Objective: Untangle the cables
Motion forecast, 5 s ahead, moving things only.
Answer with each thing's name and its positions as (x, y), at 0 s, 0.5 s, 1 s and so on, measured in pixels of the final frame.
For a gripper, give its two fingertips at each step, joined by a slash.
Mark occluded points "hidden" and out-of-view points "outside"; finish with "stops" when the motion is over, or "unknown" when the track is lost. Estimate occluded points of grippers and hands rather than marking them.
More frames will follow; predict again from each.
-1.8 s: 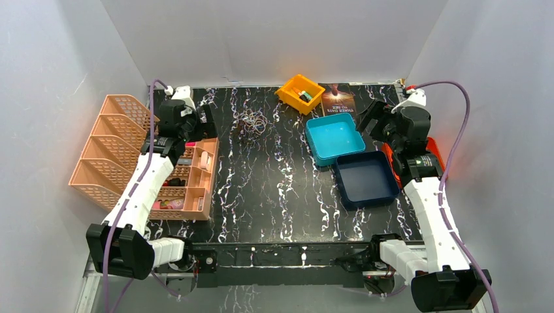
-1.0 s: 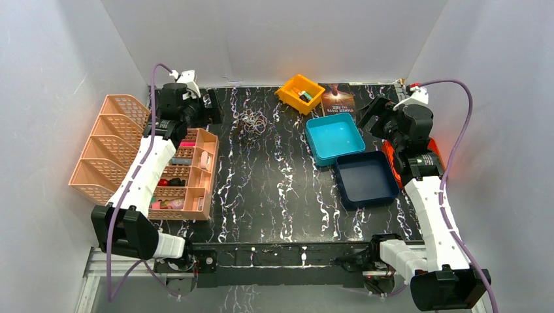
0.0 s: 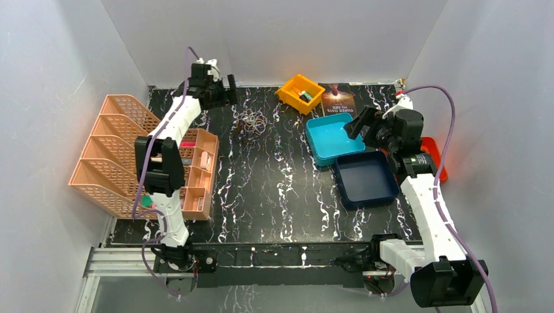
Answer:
tangled cable bundle: (250, 125) (250, 125) (250, 125) (251, 126) (261, 148) (267, 170) (267, 187) stops
robot's left gripper: (221, 104)/(241, 101) (241, 119)/(262, 122) (240, 120)/(260, 124) (248, 128)/(253, 129) (257, 144)/(258, 144) (265, 173)/(267, 174) (266, 149)/(278, 156) (243, 141)/(259, 145) (235, 136)/(255, 139) stops
robot's right gripper: (346, 125)/(368, 132) (342, 132)/(363, 138) (341, 134)/(361, 140) (340, 134)/(360, 140) (339, 136)/(360, 143) (339, 137)/(359, 144) (344, 140)/(365, 148) (295, 163)/(312, 157) (272, 178)/(285, 166) (268, 179)/(275, 167) (270, 185)/(275, 175)

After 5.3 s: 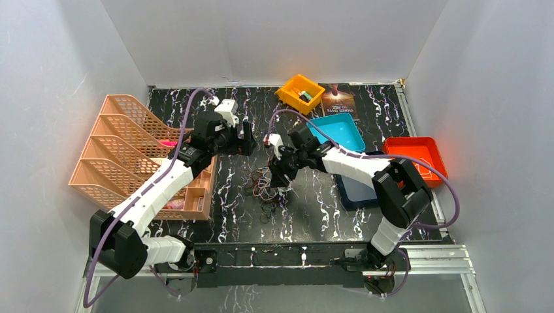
robot's left gripper: (235, 140)/(256, 144) (236, 142)/(257, 145) (237, 141)/(258, 144) (235, 130)/(257, 135) (255, 142)/(268, 156) (261, 153)/(269, 166) (268, 158)/(269, 161) (270, 159)/(272, 165) (271, 162)/(271, 164) stops
robot's right gripper: (270, 186)/(275, 176) (269, 186)/(271, 180) (269, 184)/(269, 184) (271, 166)/(271, 166) (273, 156)/(273, 156) (274, 157)/(274, 157) (273, 162)/(273, 162) (273, 162)/(273, 162) (272, 162)/(272, 162) (273, 162)/(275, 159) (276, 169)/(284, 157)

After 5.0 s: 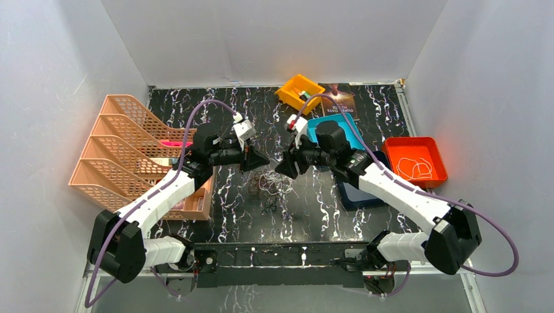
tangled cable bundle: (271, 187) (271, 187) (273, 186) (276, 181) (277, 179) (277, 180) (277, 182) (276, 182) (277, 181) (276, 198) (276, 200)
robot's left gripper: (270, 161)/(270, 161) (270, 161)/(270, 161) (267, 153)/(272, 164) (237, 144)/(258, 152) (224, 143)/(244, 142) (239, 135)/(260, 144) (263, 147)/(277, 162) (271, 150)/(281, 162) (281, 152)/(283, 154) (281, 148)/(281, 148) (278, 148)/(278, 148)
robot's right gripper: (275, 169)/(283, 158) (273, 169)/(280, 159) (274, 165)/(274, 165) (279, 157)/(279, 157) (280, 158)/(280, 158) (279, 160)/(279, 160) (278, 155)/(278, 155) (277, 155)/(277, 155) (275, 159)/(275, 159) (280, 159)/(281, 157) (289, 157)/(292, 154)

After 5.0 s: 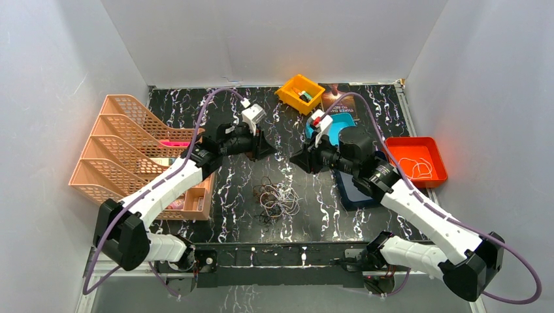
tangled cable bundle: (276, 200) (276, 200) (276, 200) (276, 200) (276, 199) (277, 198) (278, 196) (280, 193) (279, 188) stops
robot's left gripper: (276, 149)/(277, 150) (267, 145)/(272, 150) (266, 146)/(272, 152) (266, 146)/(272, 152) (267, 152)/(275, 162) (275, 162)/(283, 174) (283, 167)/(286, 170) (286, 162)/(286, 162) (283, 158)/(283, 158) (281, 147)/(281, 147) (281, 143)/(281, 143)
robot's right gripper: (289, 159)/(293, 155) (289, 189)/(297, 183) (287, 193)/(295, 188) (289, 186)/(289, 186) (292, 171)/(292, 171) (290, 164)/(290, 164) (288, 165)/(288, 165) (292, 165)/(293, 164) (291, 168)/(301, 159) (282, 167)/(293, 153) (268, 165)/(278, 149)

